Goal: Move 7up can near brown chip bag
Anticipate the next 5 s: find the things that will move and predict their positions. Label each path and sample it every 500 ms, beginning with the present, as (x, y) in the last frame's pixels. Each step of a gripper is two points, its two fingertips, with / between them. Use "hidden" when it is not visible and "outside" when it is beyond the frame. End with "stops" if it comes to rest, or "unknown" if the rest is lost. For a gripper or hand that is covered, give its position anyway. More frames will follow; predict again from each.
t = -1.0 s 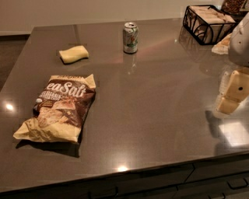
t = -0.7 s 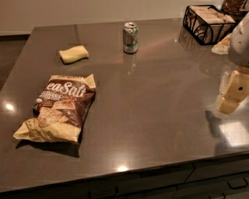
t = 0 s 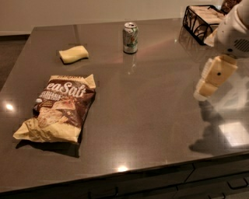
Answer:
robot gripper: (198, 98)/(205, 42) (175, 79)/(194, 34) (160, 67)/(184, 31) (147, 58)/(174, 28) (138, 52)/(167, 25) (130, 46)/(159, 22) (123, 42)/(151, 21) (118, 40)/(146, 21) (116, 40)/(143, 21) (116, 38)/(139, 21) (120, 35)/(131, 25)

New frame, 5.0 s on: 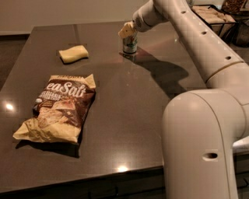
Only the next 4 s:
silver-green 7up can: (130, 38) (127, 38) (125, 41) (123, 48) (119, 60) (114, 67) (109, 72) (107, 75) (105, 79)
robot gripper: (120, 35)/(131, 25) (120, 35)/(125, 26) (118, 38)/(124, 29) (116, 47)/(122, 36) (112, 59)/(118, 47) (108, 66)/(113, 53) (102, 72)/(107, 58) (101, 77)/(105, 62) (99, 81)/(103, 65)

